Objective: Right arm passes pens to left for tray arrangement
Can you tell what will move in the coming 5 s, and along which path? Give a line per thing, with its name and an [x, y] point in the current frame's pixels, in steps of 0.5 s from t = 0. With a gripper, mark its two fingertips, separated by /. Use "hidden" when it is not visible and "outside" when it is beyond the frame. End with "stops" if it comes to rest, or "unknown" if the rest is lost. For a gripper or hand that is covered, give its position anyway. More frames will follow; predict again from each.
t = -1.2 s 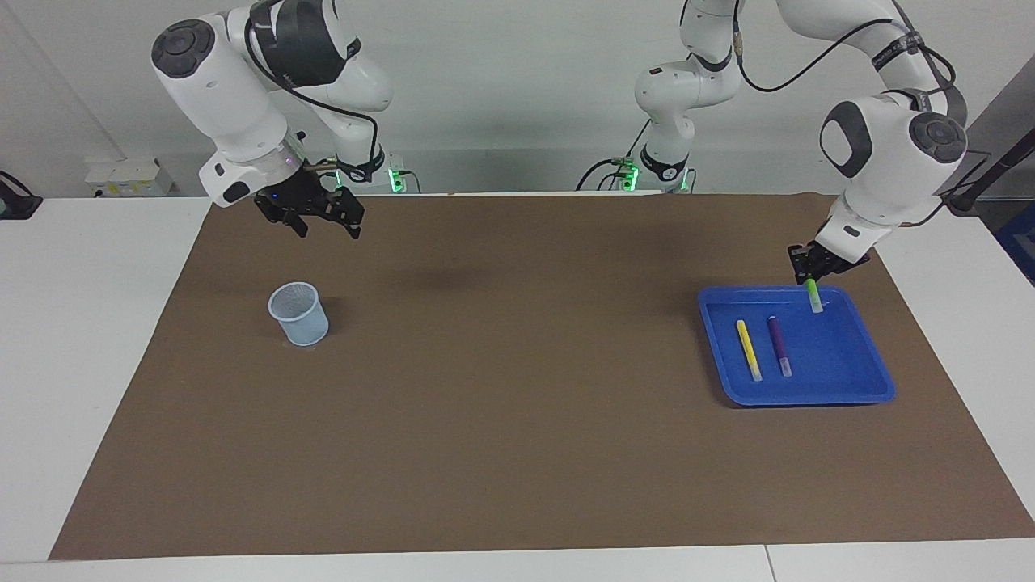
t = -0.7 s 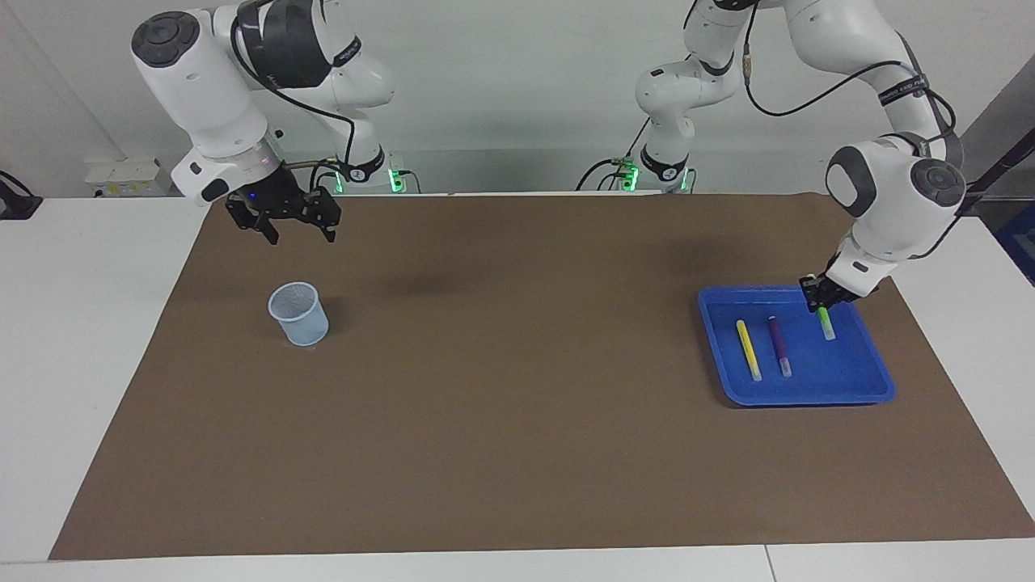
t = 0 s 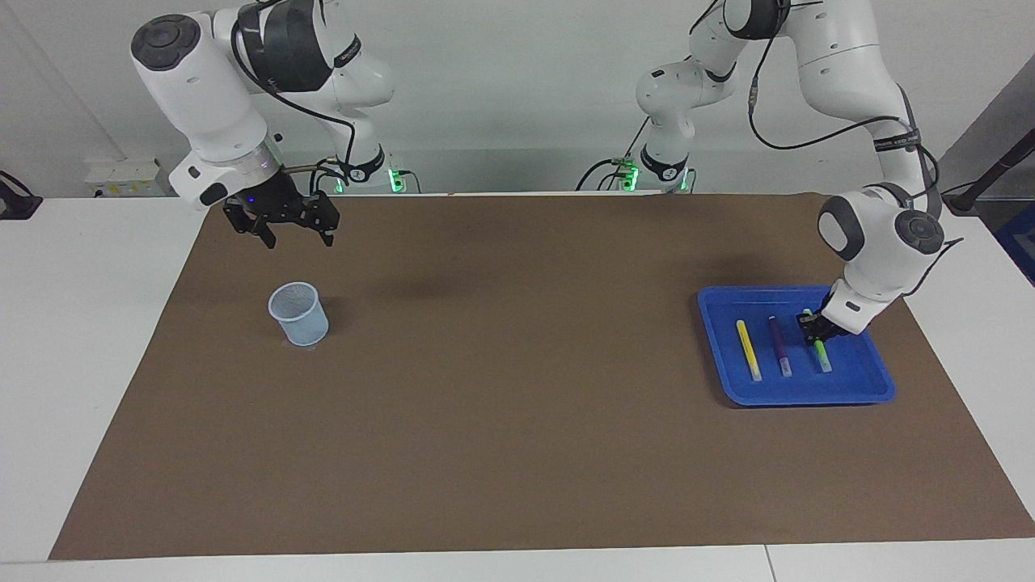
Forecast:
green pen: [818, 343] [817, 348] [828, 348] [844, 348] [851, 346] stops
robot's left gripper: [811, 343]/[819, 343] [807, 347]/[820, 346] [793, 347]/[836, 344] [803, 344]/[846, 341] [812, 338]/[858, 336] [815, 301]/[868, 299] [799, 250]/[853, 249] [770, 229]/[825, 230] [769, 226]/[823, 226] [780, 222]/[834, 221] [779, 220]/[834, 220]
robot's right gripper: [275, 244]/[328, 242] [272, 244]/[325, 242] [247, 244]/[300, 245] [242, 244]/[295, 245] [247, 244]/[302, 243] [228, 218]/[286, 218] stops

